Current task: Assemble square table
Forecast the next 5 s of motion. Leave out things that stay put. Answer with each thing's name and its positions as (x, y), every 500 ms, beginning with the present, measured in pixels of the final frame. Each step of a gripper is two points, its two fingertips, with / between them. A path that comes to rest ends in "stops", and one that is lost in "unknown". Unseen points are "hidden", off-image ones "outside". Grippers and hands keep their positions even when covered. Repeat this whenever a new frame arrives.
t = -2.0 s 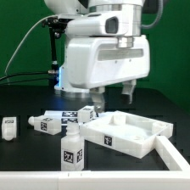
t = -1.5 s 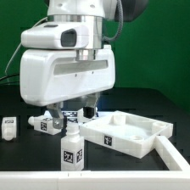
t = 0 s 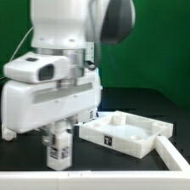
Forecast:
white table leg with tags: (60, 146) (26, 144) (13, 142) stops
white square tabletop: (126, 133) (126, 133) (126, 133) (126, 133) (126, 133) (126, 133) (126, 133) (126, 133) (126, 133) (126, 133) (117, 131)
gripper: (52, 143)/(63, 139) (5, 137)/(18, 134) outside/(23, 132) (28, 101)/(57, 97) (53, 103)/(80, 100) (68, 130)/(93, 125) (77, 131)/(100, 125) (103, 136)/(122, 129) (97, 147)/(116, 138) (104, 144)/(111, 141) (96, 138)/(98, 137)

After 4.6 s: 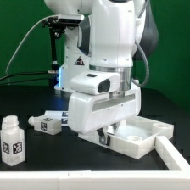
white table leg with tags: (13, 142) (13, 142) (13, 142) (13, 142) (13, 142) (10, 142) (8, 142) (6, 142) stops
white square tabletop: (126, 133) (115, 131) (117, 126) (117, 106) (114, 108) (113, 137) (115, 144) (126, 154) stops
gripper: (106, 143)/(108, 142) (90, 136)/(92, 136) (86, 129)/(88, 129) (78, 109)/(81, 109) (74, 112)/(77, 111) (70, 137)/(72, 136) (71, 146)/(73, 145) (80, 154)/(83, 154) (81, 156)/(84, 156) (81, 157)/(84, 157) (66, 120)/(96, 118)

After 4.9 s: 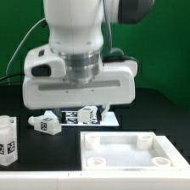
white table leg with tags: (88, 114) (88, 114) (88, 114) (88, 114) (88, 114) (88, 114) (88, 114) (90, 111) (103, 95) (108, 96) (123, 85)
gripper: (68, 127)/(92, 126) (67, 118)/(99, 116) (69, 113)/(98, 115) (70, 106)/(95, 108) (70, 104)/(94, 107) (73, 107)/(96, 111) (76, 109)/(97, 113) (80, 110)/(93, 113) (99, 94)/(110, 95) (102, 94)/(114, 95) (116, 82)/(129, 81)

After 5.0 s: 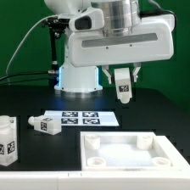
white table leg with tags: (123, 85) (137, 95) (151, 104) (158, 112) (161, 121) (163, 134) (163, 141) (164, 142) stops
gripper: (116, 82)/(129, 81) (140, 85)/(155, 84) (142, 89)/(158, 87) (146, 104)/(162, 103) (152, 116)/(167, 114) (153, 130)/(168, 129) (152, 136)/(167, 135) (153, 138)/(168, 136) (144, 139)/(177, 135) (146, 136)/(183, 132) (151, 137)/(182, 135)

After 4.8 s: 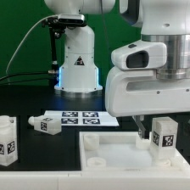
gripper: (148, 137)/(186, 134) (158, 136)/(175, 136) (159, 135)/(173, 138) (156, 134)/(177, 141) (148, 135)/(188, 136) (149, 137)/(187, 134) (158, 136)/(176, 136) (160, 134)/(174, 138) (157, 132)/(179, 139) (149, 133)/(188, 137) (149, 134)/(187, 135)

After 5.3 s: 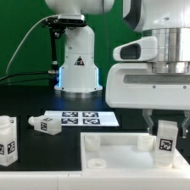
gripper: (158, 134)/(176, 135) (158, 133)/(172, 137) (166, 132)/(172, 137) (156, 130)/(188, 137) (146, 134)/(183, 136) (156, 134)/(173, 136) (162, 133)/(170, 137) (162, 132)/(174, 137) (149, 132)/(185, 137) (146, 134)/(186, 135) (156, 134)/(173, 136)

